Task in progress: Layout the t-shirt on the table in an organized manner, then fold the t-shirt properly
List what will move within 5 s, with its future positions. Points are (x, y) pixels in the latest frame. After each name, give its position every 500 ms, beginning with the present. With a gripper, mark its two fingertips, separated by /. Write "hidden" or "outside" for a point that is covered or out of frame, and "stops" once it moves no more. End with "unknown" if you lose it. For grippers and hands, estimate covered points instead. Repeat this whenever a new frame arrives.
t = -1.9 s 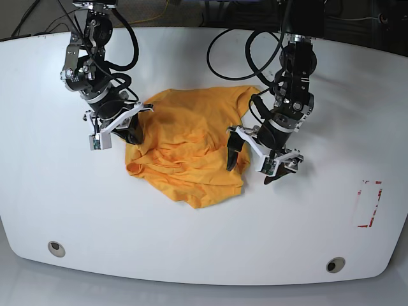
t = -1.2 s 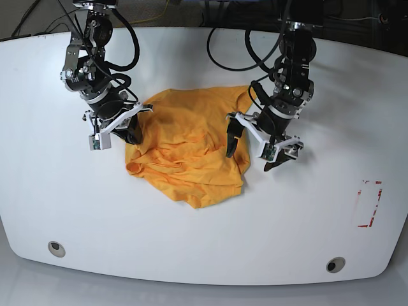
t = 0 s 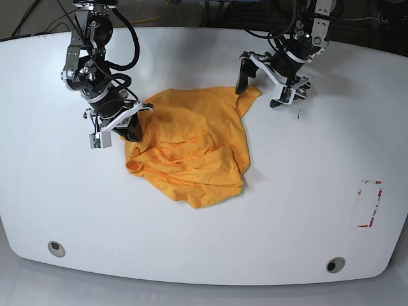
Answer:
orange t-shirt: (192, 145) (192, 145) (192, 145) (192, 146) (192, 147) (191, 151) (185, 176) (179, 202) (177, 227) (185, 245) (198, 254)
robot's left gripper: (269, 107)/(239, 96) (259, 106)/(230, 92) (260, 102)/(232, 89) (251, 107)/(238, 101) (245, 109)/(243, 108) (249, 135)/(247, 134) (252, 173)/(250, 172) (256, 230)/(253, 229) (263, 284)/(260, 282) outside outside
robot's right gripper: (138, 140)/(137, 140) (138, 140)/(137, 140) (138, 140)/(137, 140) (139, 140)/(138, 140) (139, 140)/(138, 140) (135, 149)/(134, 149) (120, 177)/(119, 177) (100, 216)/(99, 216) (83, 253)/(82, 253) (89, 295)/(88, 295) outside

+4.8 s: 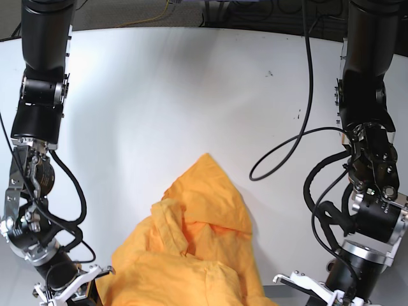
orange t-shirt: (190, 256) (187, 248) (167, 239) (157, 230) (154, 221) (155, 219) (156, 218) (157, 218) stops
robot's left gripper: outside outside outside outside outside (278, 256)/(247, 243) (260, 211)/(229, 198) (227, 183)/(203, 162) (216, 174)/(194, 153) (213, 177)/(192, 156) (216, 188)/(195, 168)
robot's right gripper: outside outside outside (102, 300)/(101, 300) (104, 275)/(103, 275) (106, 272)/(105, 272) (108, 262)/(107, 262) (105, 250)/(104, 250) (104, 247)/(103, 247) (107, 242)/(106, 242) (105, 240)/(104, 240)

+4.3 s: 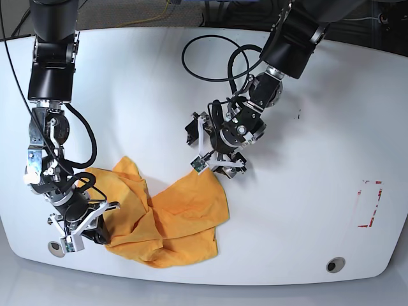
orange t-shirt: (159, 217) (159, 217) (159, 217) (160, 217) (160, 218) (163, 214) (170, 203) (176, 197) (175, 222) (177, 256) (182, 264)
robot's left gripper: (211, 171)/(191, 149) (215, 184)/(194, 164) (217, 192)/(196, 173) (212, 186)/(201, 177) (214, 188)/(212, 186) (238, 198)/(236, 197) (266, 212)/(264, 211) (297, 257)/(295, 256) outside outside outside
robot's right gripper: (106, 243)/(105, 243) (107, 242)/(106, 242) (104, 241)/(104, 241) (105, 241)/(104, 241) (105, 239)/(104, 239) (111, 230)/(110, 230) (96, 200)/(95, 200) (86, 207)/(85, 207) (68, 261)/(67, 261) outside outside

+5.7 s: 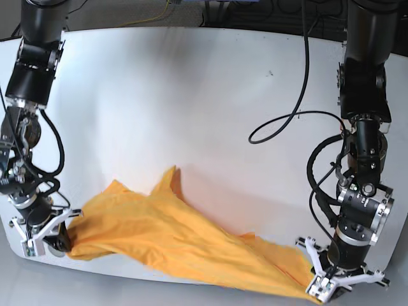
orange t-shirt: (182, 238) (186, 194) (192, 179) (195, 175) (195, 174) (195, 174) (195, 174) (195, 174) (197, 175) stops
robot's left gripper: outside (317, 227)/(315, 225) (322, 173)/(321, 171) (321, 139)/(318, 137) (324, 142)/(316, 135) (323, 143)/(315, 136) (323, 143)/(315, 136) (322, 142)/(316, 137) (321, 141)/(318, 138) (321, 142)/(318, 139) (323, 149)/(319, 146)
robot's right gripper: (68, 254)/(67, 254) (101, 183)/(100, 184) (115, 145)/(115, 146) (122, 129)/(120, 129) (134, 128)/(101, 133) (105, 129)/(74, 129) (111, 118)/(84, 117) (113, 128)/(89, 125) (136, 131)/(111, 130) (129, 126)/(124, 126) (120, 125)/(119, 125)

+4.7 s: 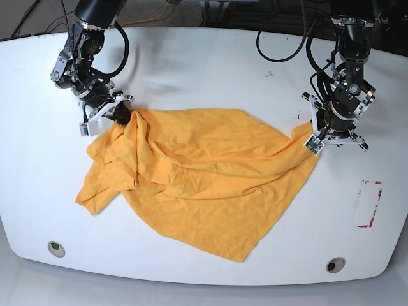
robot's left gripper: (322, 145)/(318, 142) (324, 152)/(317, 146) (349, 160)/(329, 150) (344, 149)/(321, 140) (347, 147)/(314, 135) (339, 141)/(307, 129) (324, 141)/(298, 130) (317, 137)/(306, 133) (319, 137)/(317, 137) (328, 154)/(326, 153) (334, 170)/(332, 169)
robot's right gripper: (126, 125)/(125, 125) (120, 128)/(119, 128) (120, 127)/(119, 127) (121, 126)/(119, 126) (121, 126)/(119, 126) (121, 126)/(119, 126) (121, 126)/(120, 126) (121, 126)/(119, 126) (121, 126)/(119, 126) (120, 125)/(119, 125) (115, 134)/(113, 134)

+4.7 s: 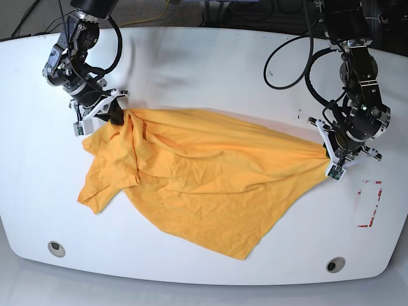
orange t-shirt: (199, 174) (198, 182) (195, 194) (198, 221) (202, 250) (202, 264) (201, 272) (184, 246) (157, 197) (159, 194) (159, 194)
robot's left gripper: (330, 160)/(329, 159) (335, 181)/(334, 180) (330, 232)/(329, 231) (328, 293)/(326, 292) outside outside outside outside (363, 221)/(361, 220) (336, 150)/(335, 149) (326, 174)/(324, 173)
robot's right gripper: (120, 126)/(118, 126) (112, 139)/(110, 140) (93, 173)/(91, 173) (61, 230)/(59, 230) (60, 287)/(59, 288) outside outside (52, 256)/(51, 256) (97, 159)/(95, 160) (124, 117)/(122, 118) (124, 116)/(123, 116)

